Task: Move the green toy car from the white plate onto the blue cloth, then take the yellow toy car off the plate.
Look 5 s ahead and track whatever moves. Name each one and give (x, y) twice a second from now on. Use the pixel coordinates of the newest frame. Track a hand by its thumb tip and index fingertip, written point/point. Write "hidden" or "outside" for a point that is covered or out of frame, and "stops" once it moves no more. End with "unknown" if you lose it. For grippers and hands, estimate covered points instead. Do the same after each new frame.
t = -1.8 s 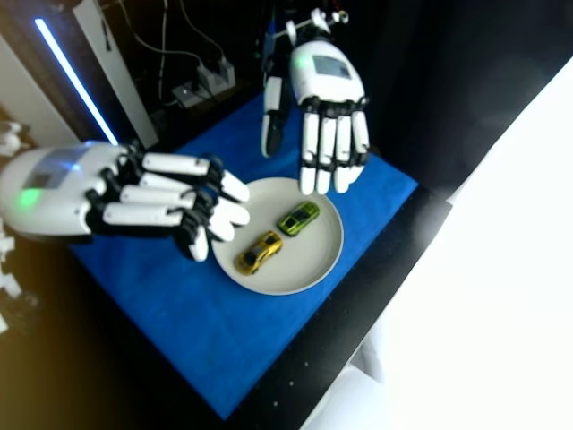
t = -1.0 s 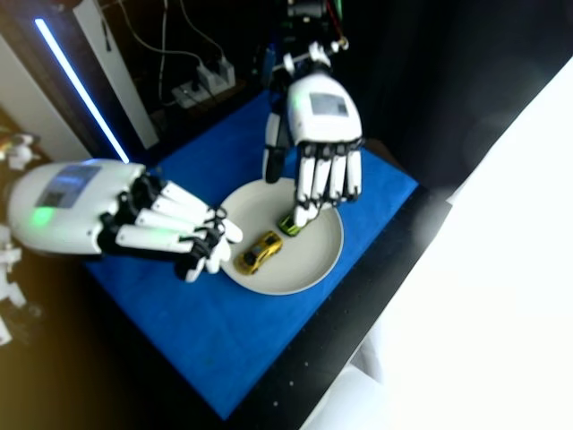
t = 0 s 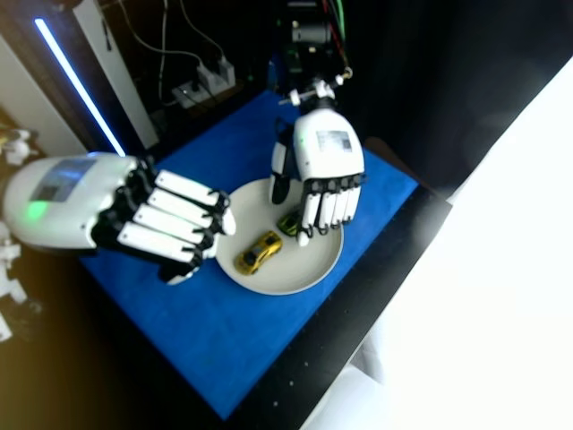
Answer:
green toy car: (298, 219) (298, 219) (299, 219) (299, 216) (295, 209) (291, 175) (279, 141) (251, 133) stops
left robot hand: (181, 219)/(230, 231) (181, 218)/(216, 228) (181, 217)/(225, 230) (181, 217)/(229, 231) (179, 215)/(215, 228) (179, 214)/(213, 225) (179, 213)/(213, 224) (179, 213)/(213, 224) (179, 213)/(215, 222) (183, 215)/(221, 226) (207, 223)/(256, 236)
right robot hand: (277, 202)/(303, 243) (277, 204)/(304, 245) (275, 207)/(302, 249) (280, 211)/(295, 238) (278, 207)/(291, 227) (270, 171)/(279, 187) (257, 133)/(263, 145) (237, 119)/(244, 131) (234, 111)/(254, 134) (237, 105)/(280, 132) (260, 103)/(309, 124)

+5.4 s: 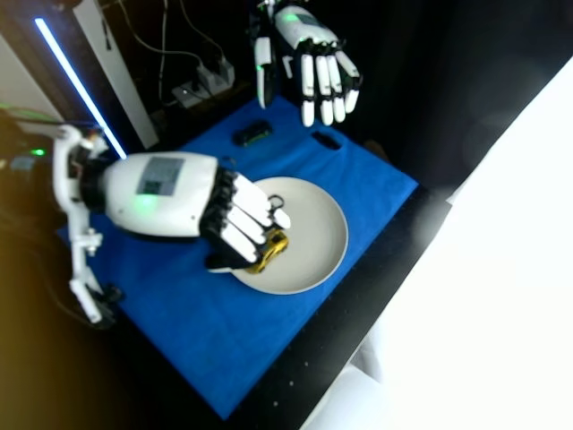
yellow toy car: (265, 251) (265, 251) (265, 251) (265, 251) (265, 251) (265, 251) (266, 253) (267, 261) (261, 252) (244, 231) (210, 213)
left robot hand: (240, 219)/(286, 225) (253, 229)/(287, 235) (255, 236)/(283, 245) (257, 240)/(283, 249) (259, 242)/(283, 252) (259, 243)/(282, 254) (259, 245)/(281, 255) (260, 250)/(278, 257) (253, 242)/(272, 246) (231, 224)/(253, 220) (198, 208)/(220, 201)

